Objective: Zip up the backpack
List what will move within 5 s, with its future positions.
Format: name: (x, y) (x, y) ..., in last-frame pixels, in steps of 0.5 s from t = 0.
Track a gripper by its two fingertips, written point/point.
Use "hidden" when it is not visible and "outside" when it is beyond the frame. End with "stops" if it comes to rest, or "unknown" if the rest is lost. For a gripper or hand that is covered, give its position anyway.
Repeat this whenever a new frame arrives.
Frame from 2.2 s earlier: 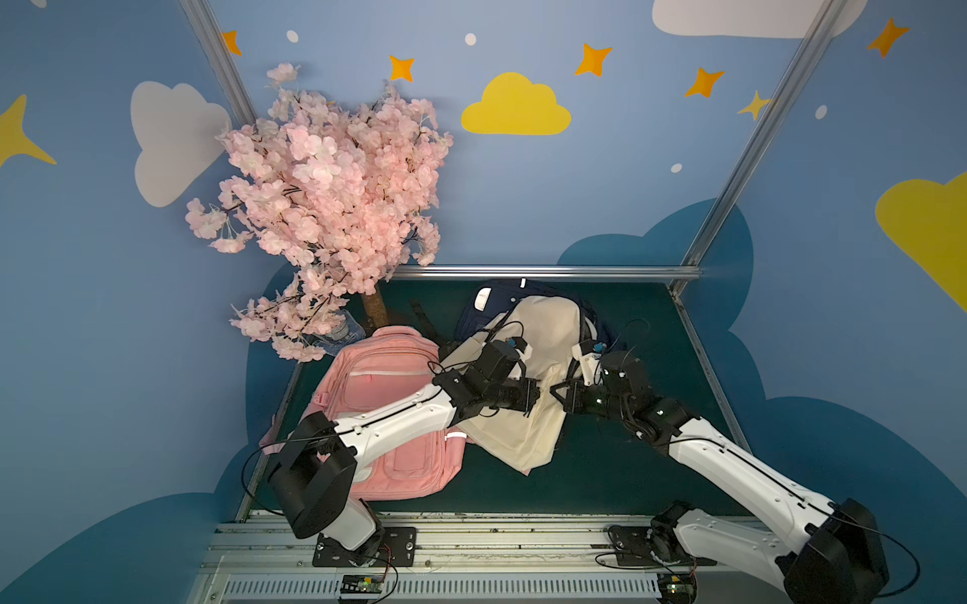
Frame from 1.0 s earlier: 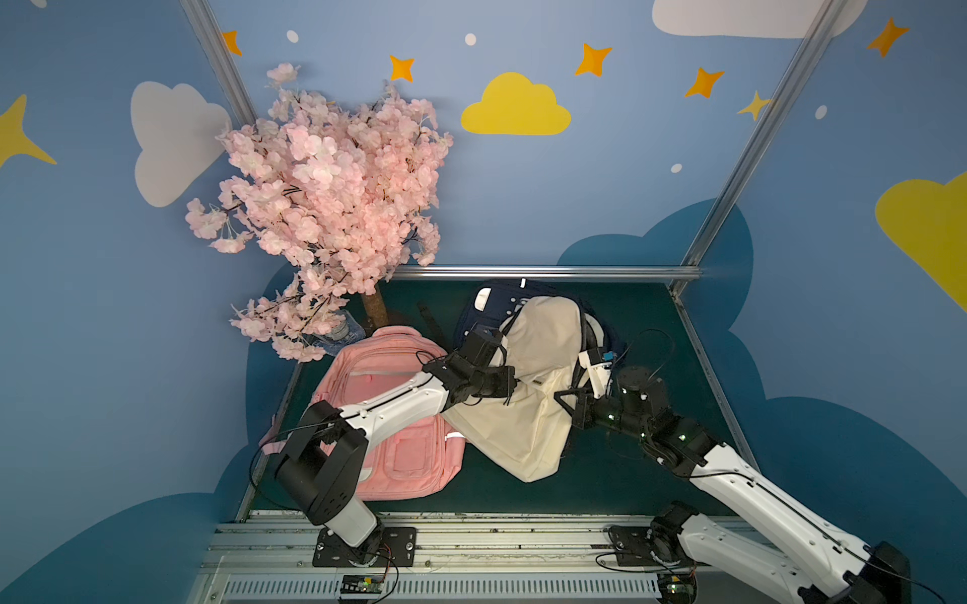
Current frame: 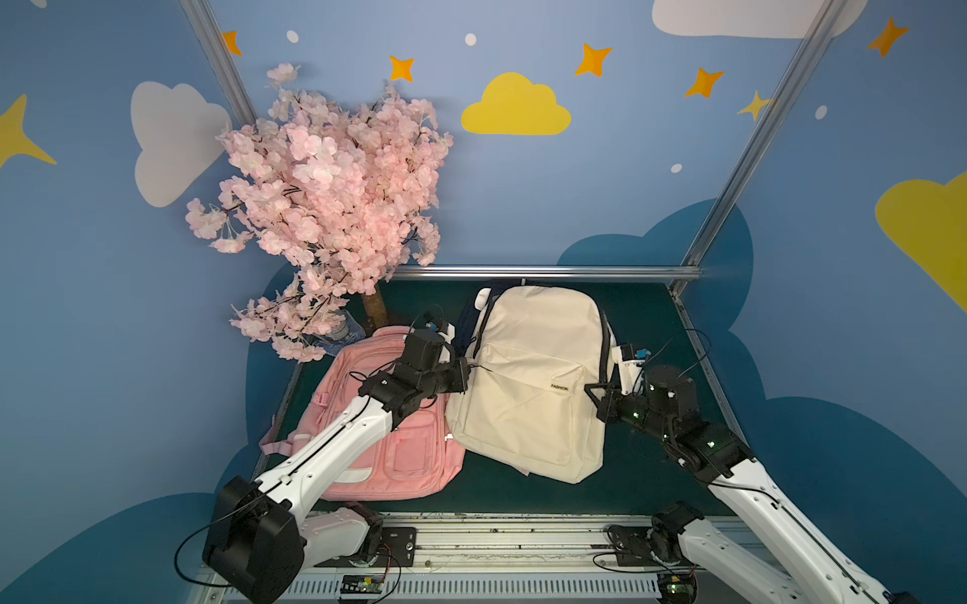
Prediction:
cream backpack: (532, 384) (524, 398) (518, 409) (518, 408) (518, 408) (526, 397) (525, 391) (522, 396) (535, 411) (539, 414) (542, 416)
robot's left gripper: (467, 368)/(467, 368) (451, 383)/(452, 383) (453, 409)/(456, 409) (426, 398)/(448, 391) (447, 408)/(465, 401) (466, 397)/(469, 397) (476, 387)/(478, 387) (466, 393)/(467, 393) (491, 401)/(492, 402) (498, 404)/(499, 405) (502, 407)/(502, 408)
robot's right gripper: (589, 385)/(590, 385) (583, 380)/(584, 380) (574, 397)/(580, 399) (561, 392)/(583, 391) (546, 414)/(565, 415) (548, 403)/(567, 403) (554, 388)/(575, 375) (556, 398)/(579, 385) (517, 385)/(531, 368) (507, 384)/(518, 373) (505, 380)/(512, 374)

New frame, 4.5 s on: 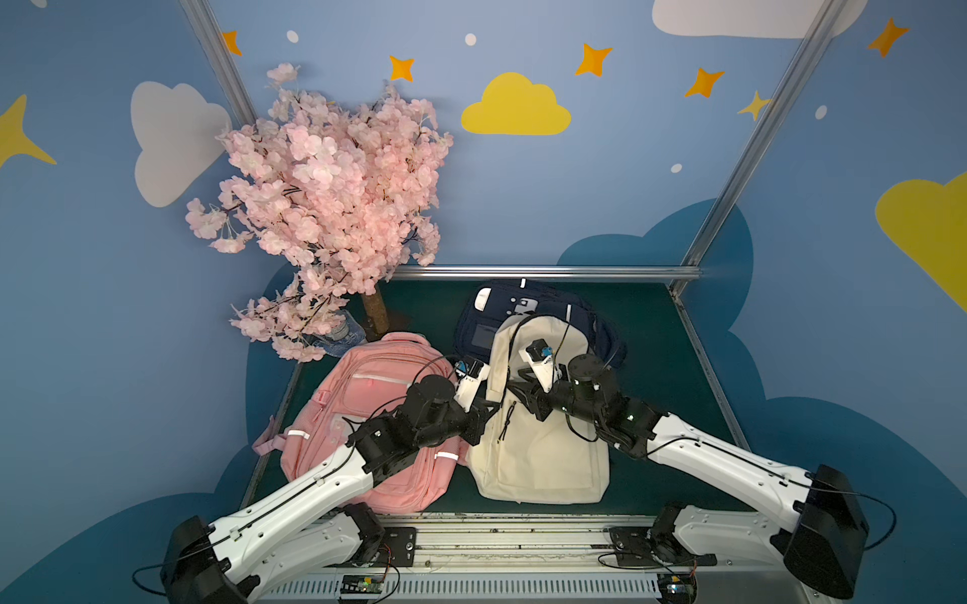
cream backpack: (539, 414) (542, 416) (544, 416) (543, 415) (539, 419) (535, 425) (533, 432) stops
robot's left gripper: (498, 404)/(499, 405) (502, 407)/(502, 408) (503, 407)/(504, 407) (501, 405)/(501, 405) (483, 382)/(509, 398) (493, 380)/(500, 384) (485, 394)/(491, 397) (486, 392)/(487, 393) stops
robot's right gripper: (507, 384)/(518, 373) (505, 380)/(512, 374) (515, 361)/(516, 361) (535, 334)/(535, 333) (508, 351)/(508, 351) (509, 356)/(509, 356) (539, 324)/(539, 324) (538, 340)/(553, 329) (548, 355)/(559, 344) (541, 358)/(548, 351) (546, 352)/(546, 352)

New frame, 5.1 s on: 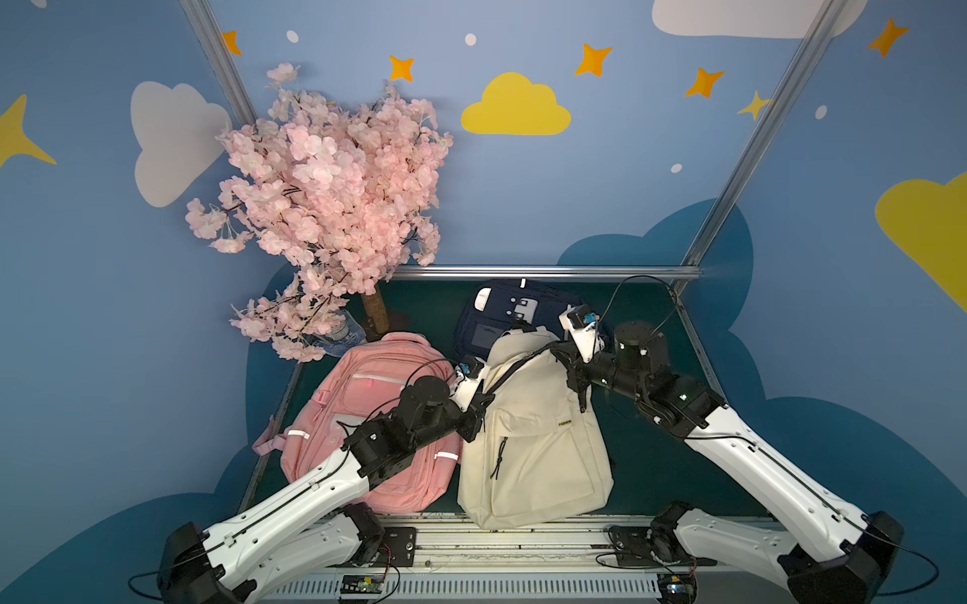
cream backpack: (533, 433) (532, 432) (535, 432) (529, 436) (526, 436) (530, 436) (521, 433) (519, 432) (508, 426) (505, 419) (509, 415)
robot's left gripper: (492, 394)/(493, 394) (487, 396)/(489, 398) (479, 362)/(509, 386) (496, 357)/(512, 370) (486, 356)/(487, 356) (496, 347)/(516, 363) (518, 336)/(537, 356) (513, 341)/(514, 342) (496, 334)/(497, 334) (495, 329)/(495, 330) (515, 338)/(516, 339)
robot's right gripper: (552, 347)/(553, 347) (574, 328)/(574, 328) (532, 340)/(533, 340) (527, 342)/(527, 342) (583, 333)/(583, 333) (566, 327)/(566, 327) (551, 325)/(551, 325) (568, 336)/(568, 336) (585, 377)/(585, 377) (583, 404)/(583, 404) (577, 365)/(579, 364)

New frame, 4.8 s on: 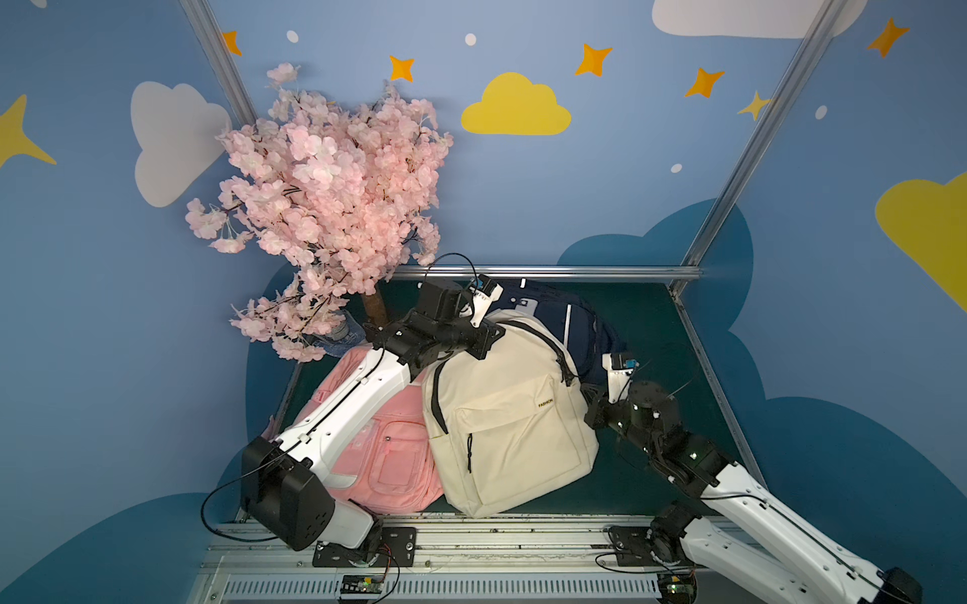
cream backpack: (506, 414) (512, 418) (518, 421) (518, 421) (518, 421) (519, 421) (522, 422) stops
robot's left gripper: (503, 330)/(504, 330) (515, 338)/(516, 339) (519, 341)/(521, 342) (518, 340)/(519, 341) (520, 341)/(522, 343) (515, 340)/(518, 343) (509, 328)/(535, 354) (532, 323)/(552, 357) (544, 340)/(544, 341) (534, 336)/(534, 337) (542, 335)/(542, 336)
robot's right gripper: (582, 386)/(583, 386) (566, 379)/(573, 376) (570, 379)/(576, 377) (577, 381)/(584, 379) (569, 384)/(578, 381) (585, 373)/(586, 373) (571, 351)/(571, 351) (560, 351)/(560, 351) (567, 355)/(568, 355) (586, 400)/(587, 400) (578, 411)/(593, 409)

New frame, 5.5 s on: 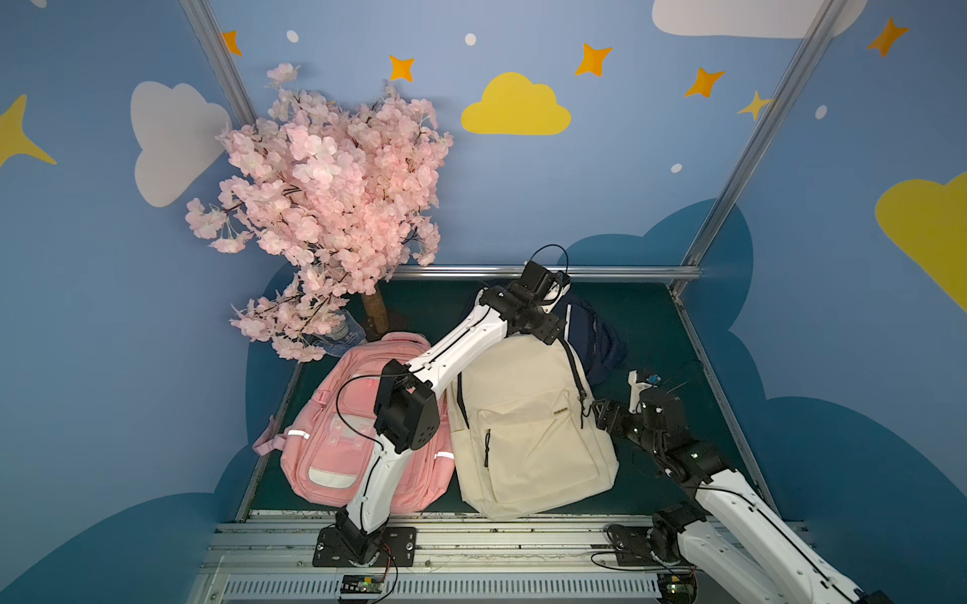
cream backpack: (530, 424) (531, 422) (532, 421) (526, 409) (481, 394) (416, 395) (398, 407) (394, 414) stops
robot's left gripper: (533, 308)/(557, 327) (438, 402)/(477, 408) (457, 434)/(473, 433) (474, 410)/(475, 410) (417, 380)/(418, 380) (341, 383)/(353, 378) (328, 385)/(371, 369) (316, 376)/(362, 359) (421, 365)/(460, 361) (486, 357)/(517, 356) (493, 367)/(517, 365)
robot's right gripper: (595, 403)/(622, 410) (586, 407)/(611, 416) (575, 416)/(588, 422) (582, 412)/(583, 413) (543, 390)/(544, 390) (463, 403)/(464, 403) (445, 409)/(456, 409) (456, 414)/(473, 413) (536, 365)/(561, 371) (609, 354)/(631, 366) (601, 360)/(602, 360)

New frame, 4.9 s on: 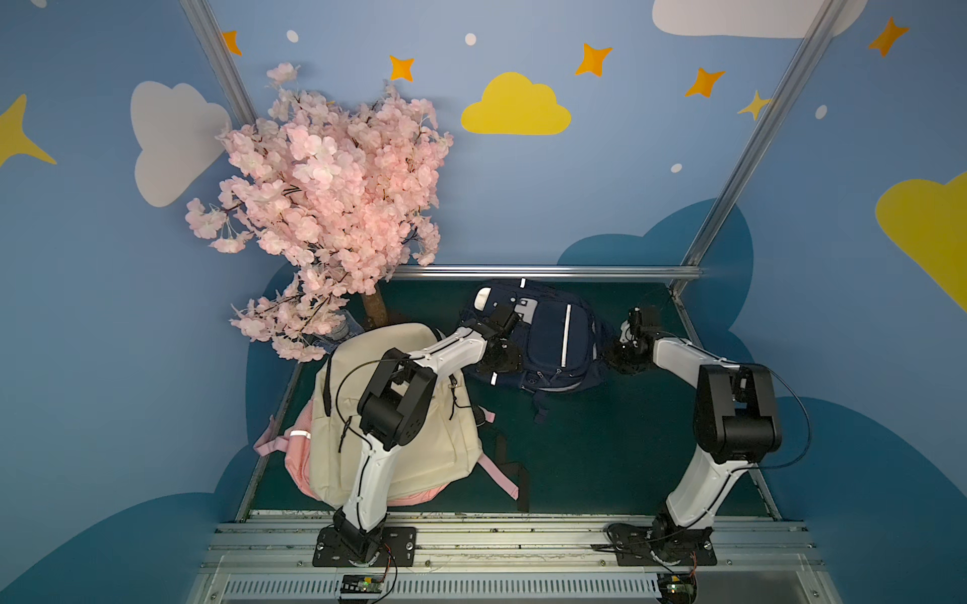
navy backpack: (538, 335) (544, 344) (544, 364) (543, 365) (542, 366) (540, 368) (539, 368) (539, 368) (551, 369) (561, 371) (562, 371)
robot's left gripper: (493, 367)/(518, 366) (493, 361)/(517, 360) (508, 361)/(531, 362) (516, 377)/(536, 375) (512, 380)/(535, 377) (508, 384)/(526, 381) (507, 384)/(523, 381) (510, 382)/(527, 378) (520, 380)/(522, 380) (540, 378)/(541, 378) (542, 378)/(542, 378)
robot's right gripper: (597, 356)/(604, 361) (598, 387)/(599, 387) (576, 420)/(586, 426) (584, 386)/(600, 392) (574, 397)/(588, 402) (570, 411)/(583, 416) (567, 413)/(580, 418) (567, 413)/(580, 418) (570, 413)/(584, 418) (583, 395)/(606, 403) (547, 409)/(557, 413)

